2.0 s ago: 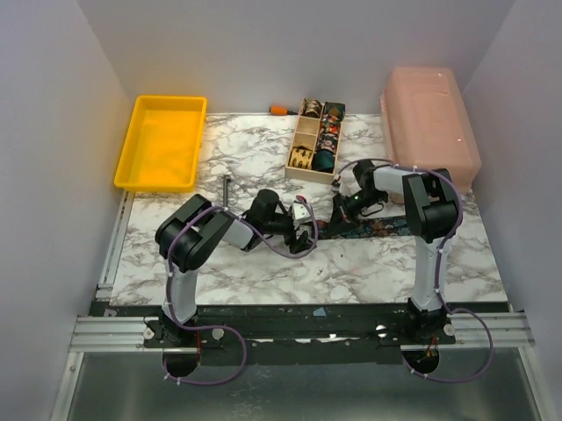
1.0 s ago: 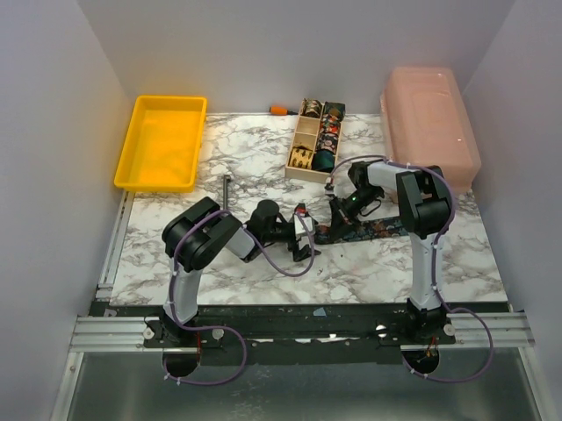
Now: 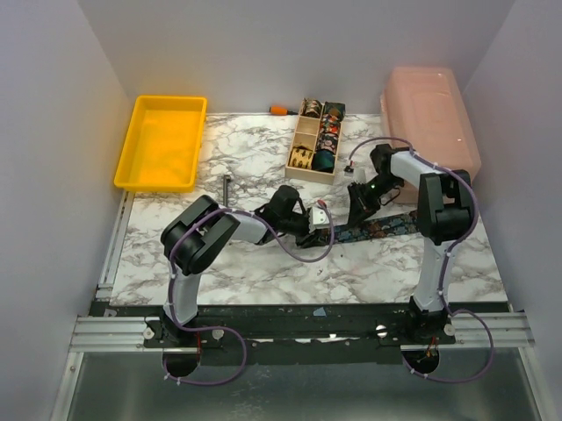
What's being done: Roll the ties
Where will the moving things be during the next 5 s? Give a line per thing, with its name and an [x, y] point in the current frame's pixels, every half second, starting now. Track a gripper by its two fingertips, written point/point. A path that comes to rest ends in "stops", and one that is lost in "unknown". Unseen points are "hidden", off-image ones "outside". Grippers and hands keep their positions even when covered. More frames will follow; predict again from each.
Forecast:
robot's left gripper: [324, 234]/[325, 243] [322, 233]/[322, 242] [319, 232]/[319, 240] [315, 232]/[316, 241] [315, 233]/[316, 242] [315, 233]/[317, 242] [315, 233]/[317, 242] [315, 233]/[317, 242] [315, 229]/[317, 245] [312, 228]/[315, 245] [318, 231]/[319, 237]
robot's right gripper: [348, 226]/[350, 226] [363, 231]/[364, 231] [351, 214]/[360, 212] [366, 242]/[371, 241] [380, 240]/[386, 237] [353, 226]/[363, 225] [319, 228]/[327, 232] [315, 232]/[316, 233] [318, 233]/[318, 233] [322, 233]/[322, 233] [323, 233]/[324, 234]

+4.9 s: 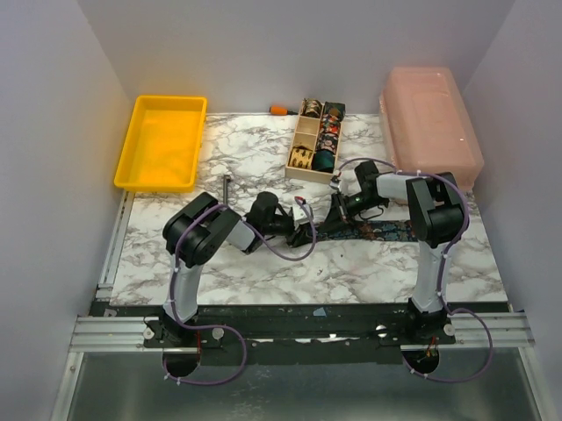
robot's left gripper: [317, 229]/[319, 238] [316, 229]/[317, 236] [316, 229]/[317, 236] [315, 226]/[318, 240] [316, 222]/[321, 245] [327, 226]/[329, 235] [322, 228]/[323, 237] [323, 228]/[324, 237] [321, 226]/[323, 243] [324, 223]/[328, 245] [330, 230]/[332, 238]
robot's right gripper: [322, 234]/[323, 234] [327, 230]/[333, 231] [322, 226]/[328, 229] [326, 231]/[326, 231] [330, 232]/[330, 232] [330, 232]/[330, 232] [330, 226]/[338, 226] [326, 226]/[333, 228] [330, 231]/[330, 231] [337, 234]/[337, 234] [337, 233]/[337, 233]

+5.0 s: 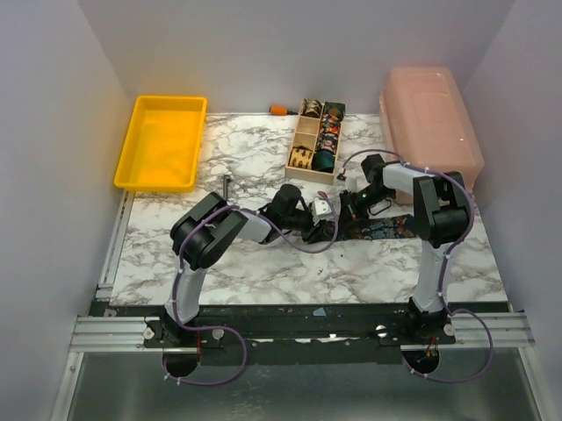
robot's left gripper: [330, 230]/[332, 238] [322, 232]/[323, 241] [321, 232]/[323, 241] [321, 232]/[323, 241] [320, 232]/[322, 241] [318, 227]/[321, 250] [324, 225]/[328, 245] [324, 229]/[325, 238] [321, 228]/[323, 237] [319, 226]/[322, 239] [309, 212]/[317, 240]
robot's right gripper: [337, 233]/[337, 233] [349, 197]/[361, 190] [347, 209]/[367, 203] [326, 231]/[336, 234] [325, 234]/[325, 234] [327, 234]/[327, 235] [332, 235]/[332, 235] [331, 229]/[338, 236] [324, 227]/[334, 230] [327, 229]/[327, 229] [329, 232]/[329, 232]

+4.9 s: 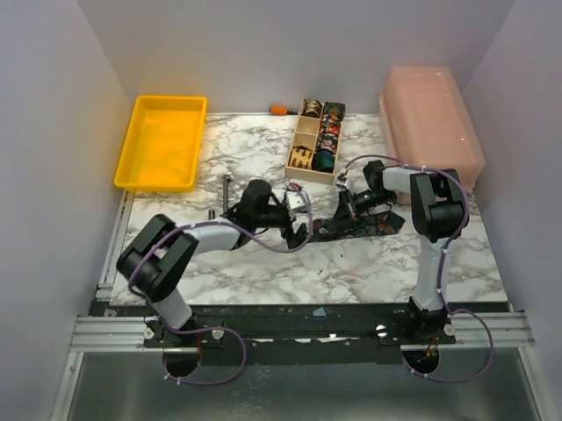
robot's left gripper: [310, 213]/[317, 239] [310, 218]/[318, 245] [320, 227]/[327, 251] [324, 235]/[327, 244] [321, 229]/[323, 238] [321, 229]/[323, 239] stops
robot's right gripper: [329, 232]/[329, 232] [329, 241]/[329, 241] [327, 244]/[327, 244] [324, 240]/[327, 242] [326, 236]/[333, 240] [326, 235]/[330, 237] [332, 225]/[336, 225] [334, 227]/[338, 228] [348, 219]/[353, 219] [352, 221]/[356, 221] [347, 221]/[352, 222]

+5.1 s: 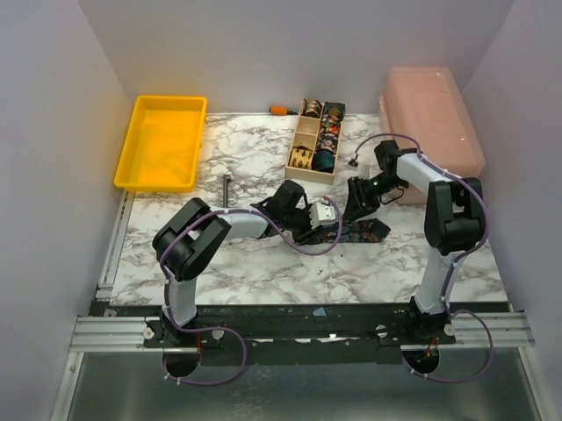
dark floral tie: [350, 232] [350, 232] [348, 230] [345, 227] [342, 224] [341, 224] [343, 230] stops
robot's right gripper: [343, 219]/[348, 220] [320, 234]/[326, 237] [320, 235]/[320, 235] [323, 237]/[323, 237] [323, 238]/[323, 238] [327, 229]/[328, 230] [331, 230]/[333, 230] [327, 229]/[333, 229] [316, 225]/[322, 228] [324, 230]/[324, 230] [329, 236]/[329, 236]

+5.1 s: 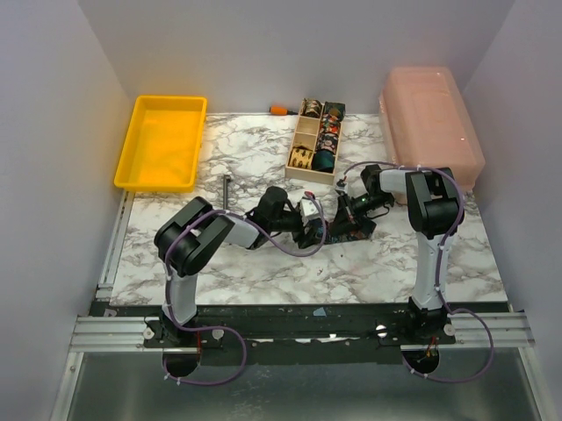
dark floral tie: [342, 232] [341, 231] [341, 230] [340, 230] [339, 228] [338, 228] [336, 231] [332, 236] stops
robot's left gripper: [321, 221]/[325, 240] [321, 230]/[323, 239] [321, 229]/[323, 238] [321, 227]/[324, 241] [325, 224]/[330, 241] [335, 224]/[340, 242] [329, 233]/[331, 242] [325, 236]/[326, 245] [320, 228]/[323, 236] stops
robot's right gripper: [329, 236]/[329, 236] [329, 231]/[333, 234] [328, 224]/[337, 229] [332, 230]/[332, 230] [340, 233]/[340, 233] [340, 233]/[340, 233] [339, 238]/[339, 238] [340, 233]/[340, 233] [340, 234]/[340, 234] [332, 228]/[340, 230] [321, 227]/[327, 231]

